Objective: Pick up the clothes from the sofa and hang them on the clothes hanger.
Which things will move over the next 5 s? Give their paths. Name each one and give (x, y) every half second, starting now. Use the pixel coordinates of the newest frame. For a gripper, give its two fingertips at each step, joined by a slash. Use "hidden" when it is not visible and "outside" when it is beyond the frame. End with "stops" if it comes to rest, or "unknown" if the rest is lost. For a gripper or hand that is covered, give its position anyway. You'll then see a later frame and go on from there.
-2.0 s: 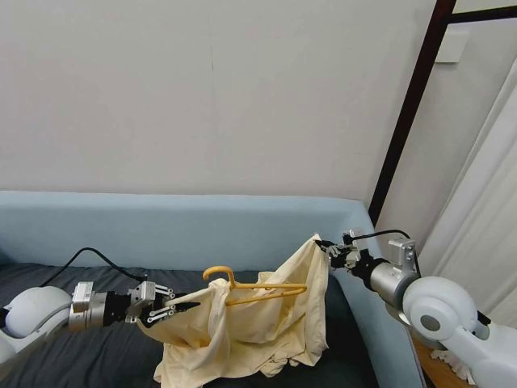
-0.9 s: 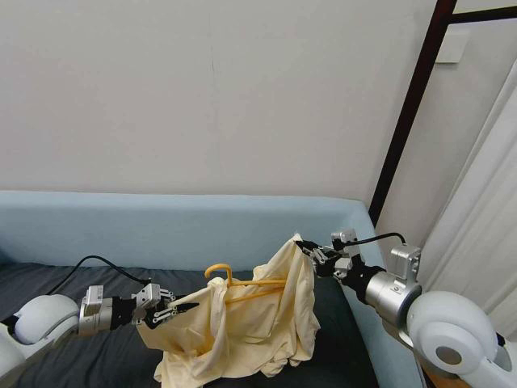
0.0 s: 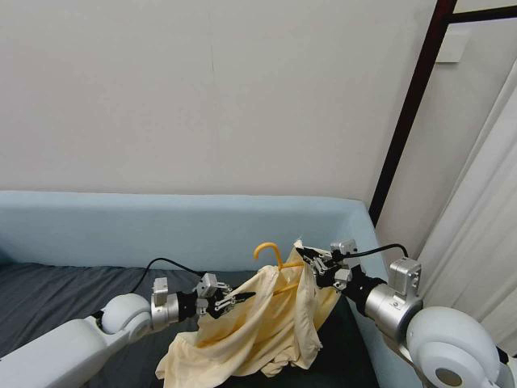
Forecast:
pale yellow shirt: (253, 325) (263, 322) (266, 319) (269, 316) (262, 308) (257, 303) (265, 312) (269, 318) (274, 323) stops
orange plastic hanger: (273, 280) (291, 272) (290, 267) (289, 261) (281, 251) (276, 247) (288, 263) (295, 272) (301, 282) stops
robot's left gripper: (253, 291)/(254, 292) (266, 286)/(267, 288) (268, 284)/(269, 286) (264, 271)/(264, 273) (250, 256)/(250, 258) (242, 245)/(243, 247) (262, 256)/(262, 258) (266, 262)/(266, 265) (271, 269)/(271, 271) (274, 271)/(274, 273) (272, 256)/(271, 271)
robot's right gripper: (301, 249)/(301, 249) (289, 269)/(289, 269) (281, 265)/(281, 265) (282, 272)/(277, 275) (300, 252)/(279, 270) (333, 225)/(311, 257) (340, 252)/(326, 285) (342, 269)/(330, 298) (339, 294)/(335, 305) (336, 308)/(336, 308) (333, 303)/(332, 304)

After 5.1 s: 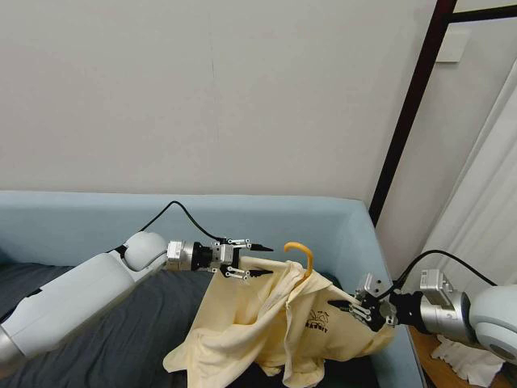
pale yellow shirt: (275, 322) (279, 306) (294, 295) (305, 293) (317, 291) (320, 293) (319, 293) stops
orange plastic hanger: (302, 279) (308, 253) (314, 240) (318, 235) (322, 230) (321, 232) (319, 233) (319, 233) (319, 232) (317, 232) (321, 226)
robot's left gripper: (269, 251)/(269, 272) (247, 215)/(258, 248) (193, 216)/(218, 232) (178, 250)/(207, 259) (217, 241)/(247, 250) (262, 233)/(291, 248) (283, 226)/(308, 239) (301, 226)/(310, 230) (305, 224)/(305, 224) (304, 221)/(304, 221) (277, 247)/(293, 259)
robot's right gripper: (332, 301)/(331, 302) (336, 277)/(336, 278) (336, 269)/(335, 269) (366, 245)/(365, 245) (343, 258)/(343, 258) (339, 263)/(339, 264) (338, 265)/(337, 265) (336, 266)/(336, 266) (336, 266)/(335, 267) (336, 263)/(335, 264) (334, 262)/(334, 262)

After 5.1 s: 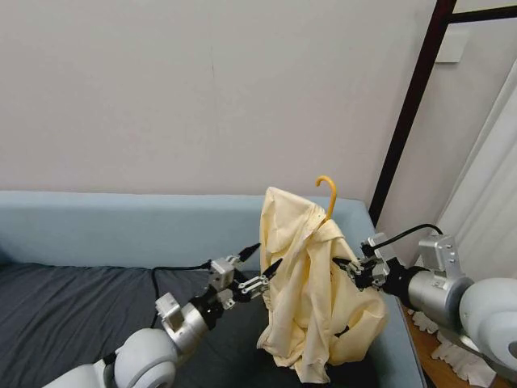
pale yellow shirt: (318, 288) (338, 275) (399, 255) (437, 243) (460, 248) (471, 246) (462, 202) (438, 179) (446, 171) (440, 160) (438, 154)
orange plastic hanger: (322, 225) (362, 202) (422, 167) (474, 141) hidden hidden (474, 129) (478, 102) (473, 67) (478, 54) (480, 43)
robot's left gripper: (262, 247)/(281, 261) (195, 284)/(227, 293) (163, 313)/(197, 312) (158, 329)/(195, 327) (169, 329)/(205, 327) (181, 326)/(215, 325) (183, 328)/(219, 330) (178, 323)/(216, 325) stops
robot's right gripper: (337, 258)/(336, 259) (374, 237)/(373, 237) (424, 210)/(423, 210) (488, 182)/(487, 182) outside outside (480, 160)/(479, 160) (490, 126)/(489, 126) (481, 96)/(480, 96) (481, 69)/(480, 69) (474, 77)/(473, 77)

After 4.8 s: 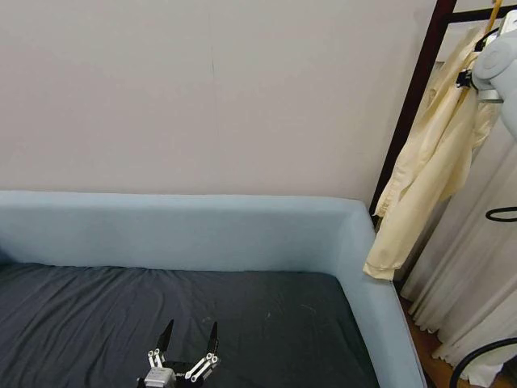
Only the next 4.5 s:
pale yellow shirt: (436, 154) (442, 154) (434, 154) (433, 159) (433, 164) (430, 166) (425, 168) stops
orange plastic hanger: (481, 46) (480, 39) hidden (473, 53) stops
robot's left gripper: (173, 323)/(212, 324) (172, 323)/(212, 324) (170, 326)/(211, 328) (169, 327)/(210, 329) (163, 321)/(203, 321) (168, 324)/(209, 325) (169, 326)/(210, 327) (161, 329)/(202, 328) (158, 339)/(198, 338) (156, 340)/(196, 340)
robot's right gripper: (477, 77)/(476, 77) (467, 74)/(466, 74) (464, 79)/(463, 79) (461, 90)/(458, 90) (476, 77)/(450, 77) (478, 77)/(431, 79) (481, 104)/(433, 110) (470, 227)/(428, 231) (471, 316)/(425, 316) (452, 322)/(406, 325)

